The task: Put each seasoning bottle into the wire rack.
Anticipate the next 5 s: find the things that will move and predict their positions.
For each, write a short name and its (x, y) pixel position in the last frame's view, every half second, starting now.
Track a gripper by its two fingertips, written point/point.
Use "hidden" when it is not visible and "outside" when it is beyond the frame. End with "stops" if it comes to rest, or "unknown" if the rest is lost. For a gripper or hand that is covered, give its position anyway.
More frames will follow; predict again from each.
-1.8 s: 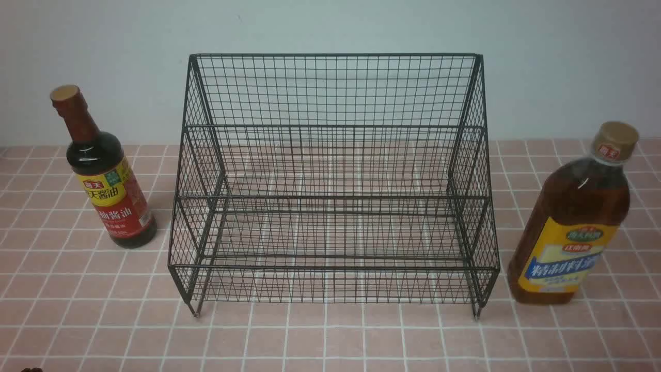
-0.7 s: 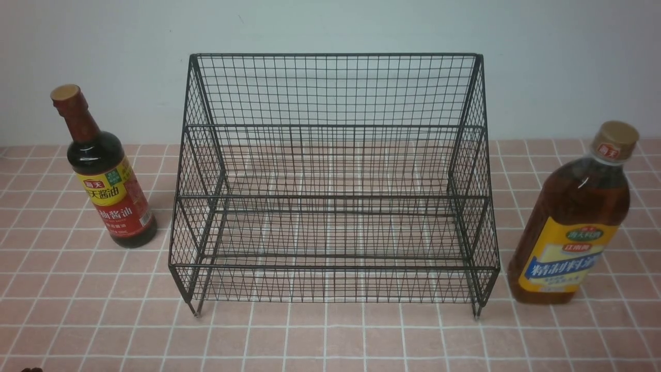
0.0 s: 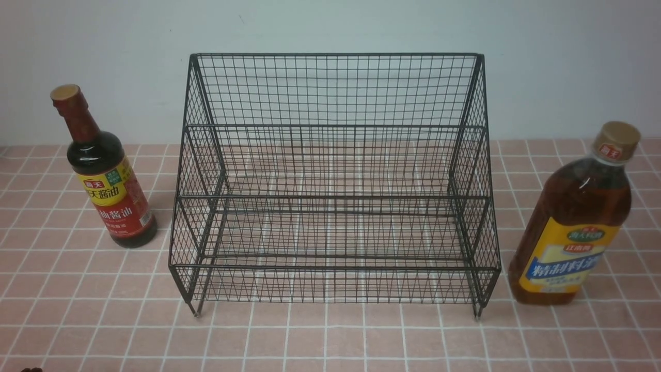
amber cooking wine bottle with yellow label: (572, 219) (572, 219) (572, 219) (574, 219) (560, 102) (506, 11) (459, 27) (451, 64) (444, 111) (441, 119) (439, 118)
right gripper: outside outside (581, 107)/(640, 105) (571, 132)/(631, 130) outside outside outside outside (423, 34)/(450, 14) outside outside

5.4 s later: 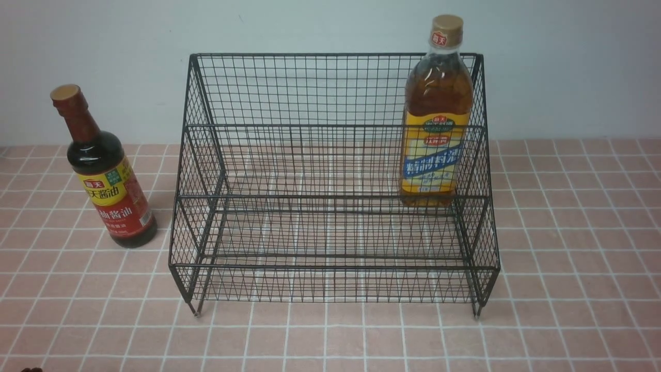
left gripper: (26, 369)/(37, 369) (26, 369)/(37, 369) (26, 369)/(37, 369) (26, 369)/(37, 369) (26, 369)/(37, 369) (26, 369)/(37, 369) (26, 369)/(37, 369) (23, 369)/(35, 369) (17, 368)/(28, 369) (0, 308)/(3, 311) outside

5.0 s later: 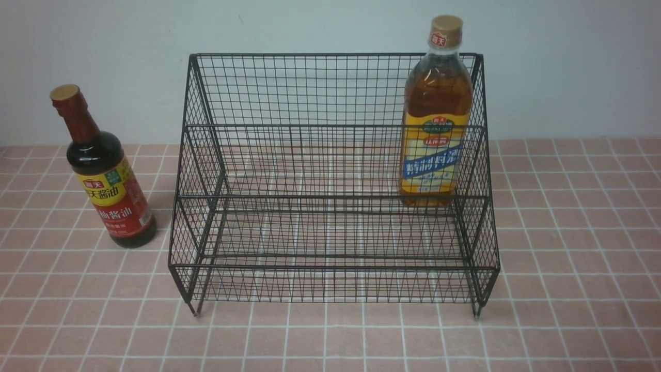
dark soy sauce bottle with red label: (105, 175) (105, 175) (105, 175) (105, 175) (105, 175) (96, 164) (75, 114) (163, 98) (232, 97) (256, 129) (268, 157)
left gripper: outside (0, 114)/(41, 106) (5, 103)/(69, 89) (26, 100)/(87, 88) (50, 98)/(99, 91) (50, 84)/(85, 79) (24, 22)/(65, 16) (125, 8)/(163, 6) (210, 2)/(246, 0) (240, 44)/(277, 43) (254, 81)/(293, 84)

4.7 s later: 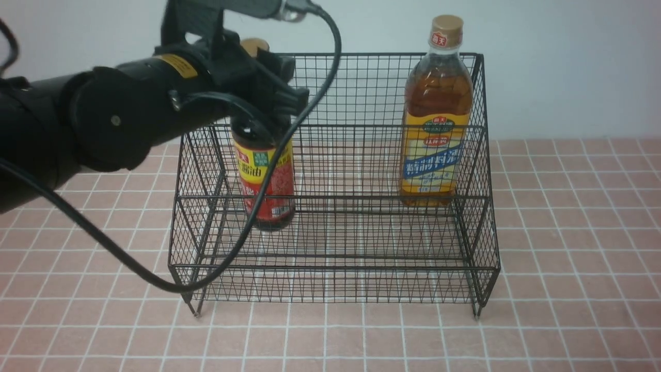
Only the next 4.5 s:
dark soy sauce bottle with red label: (263, 143) (272, 167) stops
left gripper: (249, 65)/(287, 65) (257, 92)/(296, 96) (239, 51)/(302, 73) outside outside outside outside (44, 368)/(56, 369) stops

